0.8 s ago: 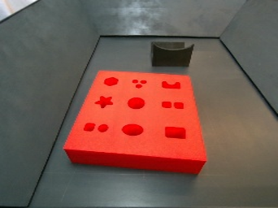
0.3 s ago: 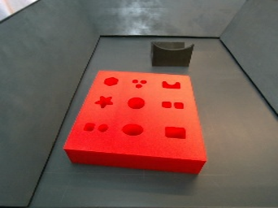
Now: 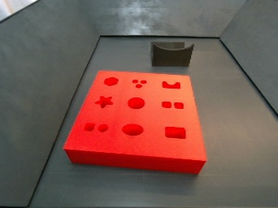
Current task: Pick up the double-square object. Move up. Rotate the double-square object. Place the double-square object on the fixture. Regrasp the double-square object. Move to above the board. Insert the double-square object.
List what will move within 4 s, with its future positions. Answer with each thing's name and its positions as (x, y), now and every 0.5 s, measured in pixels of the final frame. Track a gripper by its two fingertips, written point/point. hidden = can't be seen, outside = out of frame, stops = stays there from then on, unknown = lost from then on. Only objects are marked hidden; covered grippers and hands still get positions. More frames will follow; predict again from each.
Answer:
red double-square peg: hidden hidden (156, 2) (173, 36) (182, 62) (180, 74) (179, 81) (179, 88) (182, 99)
red board with shaped holes: (137, 120) (137, 120) (137, 120) (137, 120) (137, 120) (137, 120) (137, 120) (139, 120) (145, 121)
gripper: outside outside outside (188, 33)/(164, 31) (194, 61)/(172, 59) (192, 69)/(172, 68) (187, 78)/(168, 77) (191, 82)/(172, 81) (191, 98)/(174, 97)

